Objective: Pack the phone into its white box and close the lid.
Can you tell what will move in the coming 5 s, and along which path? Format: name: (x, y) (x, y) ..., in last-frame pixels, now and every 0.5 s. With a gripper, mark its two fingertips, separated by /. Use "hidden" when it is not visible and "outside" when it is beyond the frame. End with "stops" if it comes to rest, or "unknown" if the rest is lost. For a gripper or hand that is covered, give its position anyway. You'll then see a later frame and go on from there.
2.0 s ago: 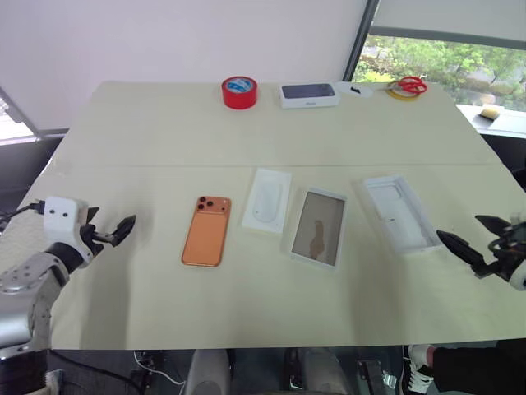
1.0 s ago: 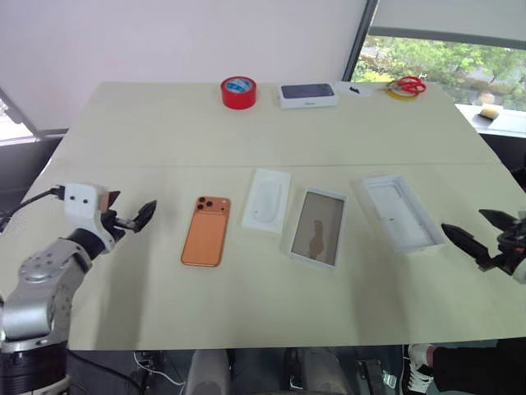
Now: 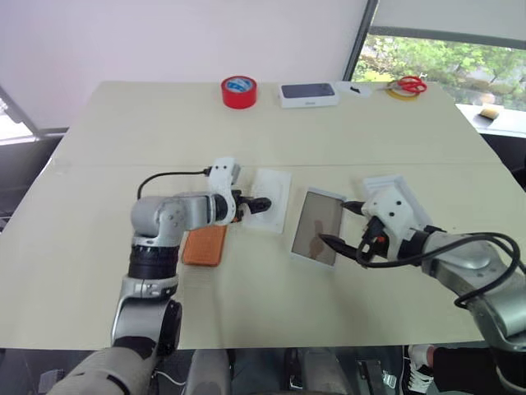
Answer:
white insert tray: (267, 200) (272, 201) (265, 190) (244, 178) (249, 179) (285, 201) (290, 212) stops
white box base with brown interior: (318, 228) (318, 228) (318, 228) (307, 222) (291, 214) stops
left gripper: (271, 202)/(260, 206) (265, 202)/(260, 206) (251, 193)/(250, 197) (232, 183)/(229, 187) (235, 183)/(233, 187) (270, 203)/(268, 207) (288, 201)/(274, 207) (238, 197)/(221, 187) (238, 224)/(224, 208) (228, 218)/(214, 203) (187, 225)/(180, 230)
right gripper: (318, 235)/(340, 204) (315, 252)/(333, 220) (305, 274)/(319, 244) (296, 260)/(305, 246) (293, 249)/(305, 230) (313, 236)/(327, 205) (322, 225)/(337, 197) (300, 191)/(303, 188) (280, 193)/(284, 191) (275, 193)/(279, 190) (236, 230)/(238, 227)

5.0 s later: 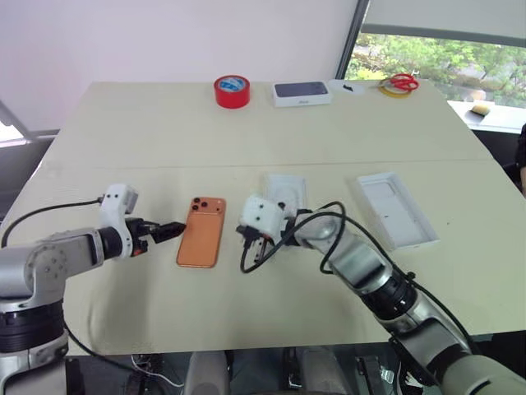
orange phone: (206, 231) (213, 233) (217, 228) (215, 229) (219, 216) (282, 197) (293, 205) (294, 207) (293, 210) (299, 211) (345, 239)
white insert tray: (290, 212) (290, 212) (290, 212) (290, 212) (290, 212) (290, 212) (290, 212) (291, 212) (293, 212) (299, 213) (345, 239)
white box base with brown interior: (291, 214) (291, 214) (291, 214) (291, 214) (291, 214) (291, 214) (291, 214) (291, 214) (293, 213) (299, 214) (345, 240)
left gripper: (187, 225)/(180, 230) (218, 238)/(202, 244) (235, 237)/(214, 244) (223, 231)/(216, 235) (219, 218)/(215, 221) (281, 199)/(277, 202) (299, 202)/(287, 208) (296, 201)/(278, 208) (260, 207)/(257, 209) (277, 215)/(275, 217) (321, 239)/(320, 241)
right gripper: (236, 230)/(238, 227) (230, 239)/(233, 237) (232, 239)/(234, 236) (231, 237)/(233, 235) (249, 208)/(251, 206) (335, 217)/(337, 215) (348, 225)/(350, 223) (344, 220)/(345, 217) (331, 212)/(334, 210) (317, 216)/(319, 213) (366, 243)/(367, 240)

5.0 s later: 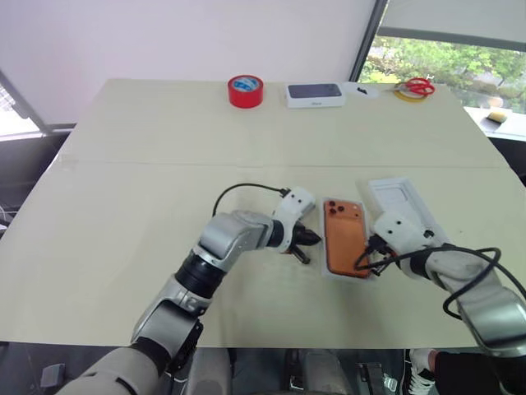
white box base with brown interior: (345, 240) (352, 247) stops
white box lid with phone picture: (400, 214) (400, 214) (400, 214) (406, 216) (395, 182) (323, 196) (301, 217) (319, 227) (334, 235) (335, 235) (354, 238)
left gripper: (321, 239)/(320, 241) (314, 233)/(312, 236) (298, 218)/(296, 221) (296, 231)/(294, 234) (286, 209)/(284, 212) (270, 200)/(269, 202) (283, 210)/(282, 213) (310, 220)/(309, 223) (332, 225)/(330, 228) (297, 217)/(295, 220) (323, 232)/(321, 235)
right gripper: (366, 243)/(367, 240) (377, 232)/(387, 224) (384, 217)/(405, 201) (372, 220)/(386, 219) (370, 180)/(377, 182) (305, 190)/(309, 193) (286, 208)/(291, 211) (322, 215)/(331, 222) (384, 214)/(398, 226) (364, 218)/(368, 221) (368, 218)/(372, 221)

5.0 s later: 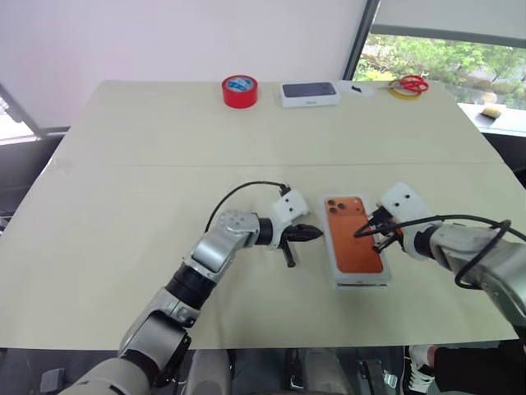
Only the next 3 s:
left gripper: (323, 232)/(321, 235) (330, 236)/(329, 239) (327, 236)/(325, 239) (325, 237)/(324, 239) (325, 232)/(324, 234) (325, 224)/(323, 227) (302, 202)/(301, 204)
right gripper: (368, 218)/(372, 221) (376, 225)/(379, 228) (374, 226)/(377, 230) (372, 233)/(376, 235) (368, 241)/(371, 243) (363, 251)/(366, 253) (370, 226)/(373, 228)

